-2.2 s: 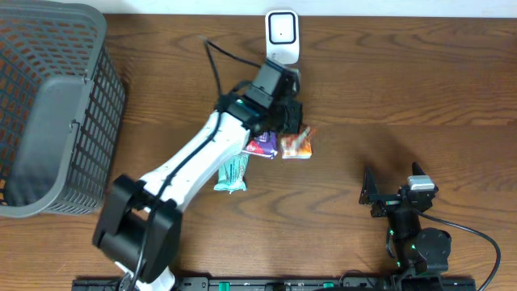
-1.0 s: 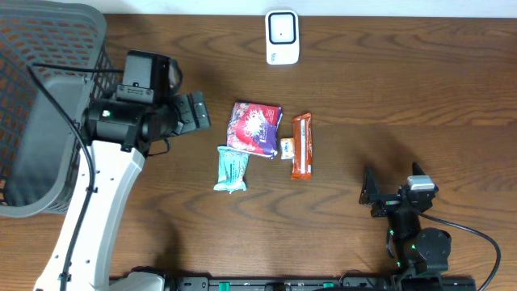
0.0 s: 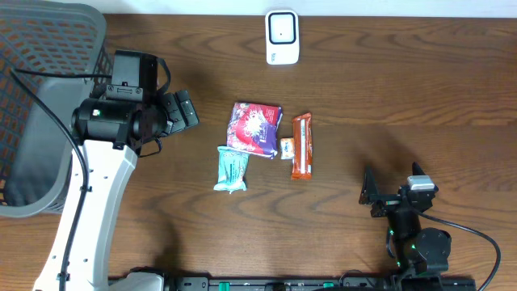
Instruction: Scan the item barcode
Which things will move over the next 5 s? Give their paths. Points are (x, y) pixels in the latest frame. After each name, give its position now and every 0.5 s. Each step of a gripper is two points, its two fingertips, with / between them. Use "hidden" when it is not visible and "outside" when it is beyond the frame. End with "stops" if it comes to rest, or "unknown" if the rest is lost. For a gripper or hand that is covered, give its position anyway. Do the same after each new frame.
left gripper: (191, 102)/(195, 114) (191, 98)/(195, 110) (186, 98)/(192, 110) (192, 110)/(197, 123) (212, 119)/(215, 132) (227, 124)/(228, 137) (241, 133)/(241, 146) (249, 142)/(248, 155) (244, 137)/(244, 149) (220, 124)/(223, 137) (206, 120)/(209, 132)

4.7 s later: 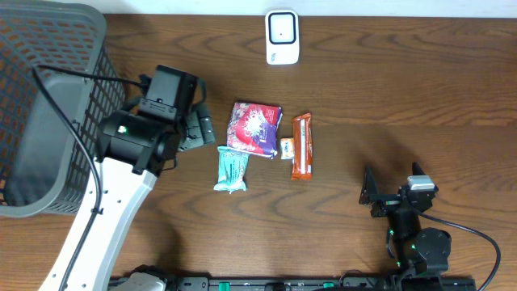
left gripper: (209, 120)/(212, 132) (205, 121)/(208, 133) (205, 126)/(207, 138) (213, 129)/(215, 141) (220, 129)/(222, 140) stops
right gripper: (368, 167)/(414, 162) (368, 167)/(414, 162) (368, 167)/(414, 162) (368, 167)/(415, 162) (366, 168)/(412, 161) (348, 173)/(388, 156) (341, 180)/(374, 157) (339, 170)/(372, 151) (345, 162)/(376, 142) (356, 142)/(388, 128) (361, 123)/(388, 114)

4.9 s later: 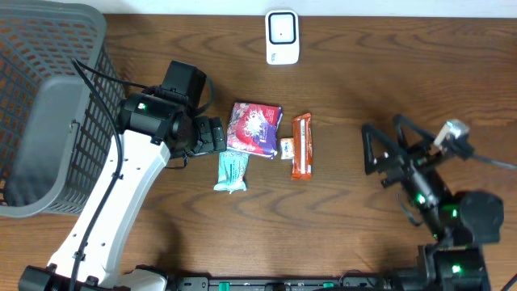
orange-red candy bar: (302, 146) (302, 146) (302, 146) (302, 146) (302, 146) (302, 146) (301, 145) (329, 138) (377, 149) (358, 141) (347, 138)
right gripper: (364, 126)/(397, 116) (347, 112)/(350, 107) (326, 116)/(328, 112) (304, 132)/(306, 129) (302, 131)/(304, 128) (300, 131)/(302, 128) (298, 139)/(301, 135) (326, 134)/(328, 129) (374, 146)/(379, 145) (354, 141)/(359, 139) (333, 125)/(344, 124)

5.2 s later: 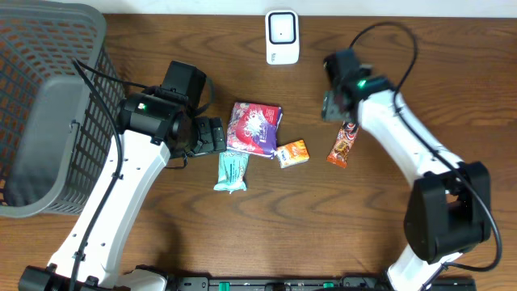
orange-red candy bar: (344, 137) (344, 137) (344, 137) (344, 136) (342, 136) (336, 135) (327, 132) (322, 131) (316, 134) (311, 122) (292, 72)
right gripper: (326, 119)/(339, 118) (352, 123)/(358, 106) (350, 129)/(354, 116) (342, 133)/(346, 126) (338, 132)/(341, 127) (333, 134)/(335, 128) (326, 137)/(329, 130) (322, 136)/(324, 130) (318, 134)/(319, 129) (312, 121)/(313, 117) (294, 70)/(295, 65)

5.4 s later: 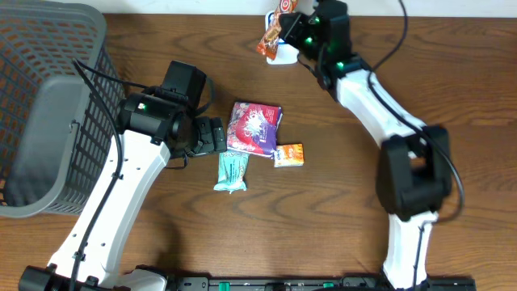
orange-red candy bar: (276, 27) (274, 25) (300, 39) (352, 62) (442, 97) (498, 120) stops
right gripper: (278, 27)/(279, 21) (274, 28)/(276, 23) (302, 38)/(305, 32) (357, 56)/(358, 48) (452, 87)/(448, 74) (501, 101)/(493, 82) (424, 97)/(422, 75) (309, 122)/(321, 106) (279, 160)/(293, 150) (275, 169)/(291, 157) (281, 167)/(295, 155)

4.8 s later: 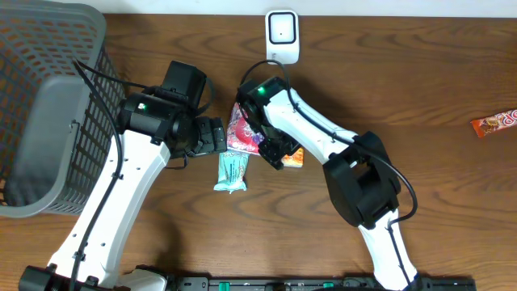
small orange and white packet: (288, 155) (288, 154) (310, 135) (322, 122) (337, 130) (335, 129) (329, 125) (323, 121) (309, 115) (292, 108) (287, 63)
right gripper: (279, 169)/(295, 154) (285, 164)/(294, 155) (310, 143)/(313, 137) (324, 131)/(325, 126) (344, 138)/(345, 134) (343, 137)/(344, 133) (335, 132)/(336, 128) (328, 127)/(329, 124) (313, 120)/(314, 116) (297, 112)/(297, 108) (289, 66)/(290, 62)

